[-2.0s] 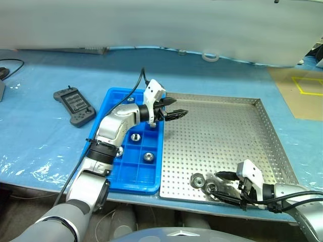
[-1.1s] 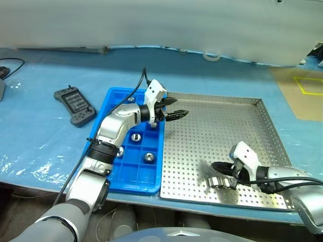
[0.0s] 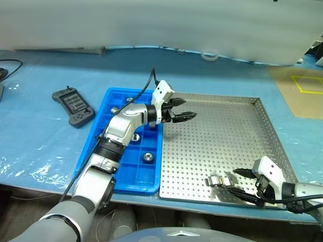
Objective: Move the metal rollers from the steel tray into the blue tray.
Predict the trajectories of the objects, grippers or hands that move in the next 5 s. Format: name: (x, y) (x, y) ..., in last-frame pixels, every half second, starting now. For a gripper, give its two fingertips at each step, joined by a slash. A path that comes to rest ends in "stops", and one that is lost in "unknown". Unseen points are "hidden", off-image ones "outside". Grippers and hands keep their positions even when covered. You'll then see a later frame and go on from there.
metal roller: (215, 180) (215, 180) (215, 181) (209, 163) (202, 138) (199, 128) (197, 121) (196, 115) (191, 106) (182, 92) (147, 108)
metal roller: (227, 181) (227, 180) (227, 180) (221, 163) (213, 141) (210, 131) (209, 126) (208, 120) (207, 120) (206, 123) (197, 130)
left gripper: (197, 114)/(186, 101) (198, 114)/(187, 101) (198, 114)/(187, 101) (199, 111)/(188, 98) (199, 107)/(190, 92) (202, 111)/(195, 96) (202, 114)/(196, 101) (201, 118)/(198, 107) (197, 109)/(193, 101) (188, 93)/(185, 89) (151, 112)/(149, 103)
right gripper: (227, 189)/(233, 171) (227, 188)/(232, 173) (225, 185)/(229, 175) (218, 167)/(223, 159) (209, 145)/(216, 140) (205, 135)/(212, 131) (204, 130)/(212, 125) (203, 124)/(211, 120) (202, 124)/(211, 120) (202, 127)/(212, 123) (194, 135)/(202, 128)

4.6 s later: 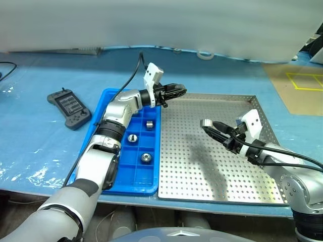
metal roller: (180, 89) (143, 114) (125, 145) (122, 168) (123, 170) (125, 172) (128, 171) (132, 168) (130, 169) stops
metal roller: (206, 124) (195, 131) (185, 137) (185, 140) (179, 131) (174, 122) (133, 123) (120, 123) (123, 111) (128, 108) (127, 115)
left gripper: (186, 90)/(184, 86) (147, 118)/(145, 109) (130, 149)/(128, 139) (127, 174)/(126, 163) (127, 150)/(124, 139) (127, 126)/(123, 114) (94, 126)/(87, 118) (91, 129)/(80, 123) (93, 127)/(83, 121) (97, 125)/(87, 119) (100, 124)/(91, 117)
right gripper: (202, 127)/(212, 123) (192, 136)/(200, 129) (185, 142)/(189, 132) (185, 145)/(189, 134) (179, 135)/(183, 125) (173, 126)/(177, 116) (134, 128)/(136, 118) (122, 127)/(123, 117) (124, 115)/(126, 106) (127, 111)/(134, 104) (129, 109)/(139, 100)

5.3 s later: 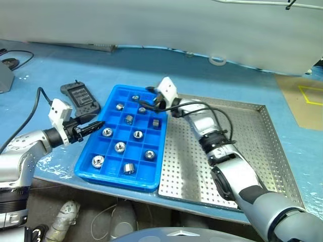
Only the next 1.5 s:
metal roller: (129, 168) (123, 171) (120, 174) (123, 172)
left gripper: (105, 122)/(97, 114) (140, 121)/(133, 113) (168, 119)/(163, 111) (167, 119)/(161, 111)
right gripper: (137, 101)/(145, 88) (182, 107)/(194, 98) (219, 110)/(235, 104) (213, 105)/(230, 99)

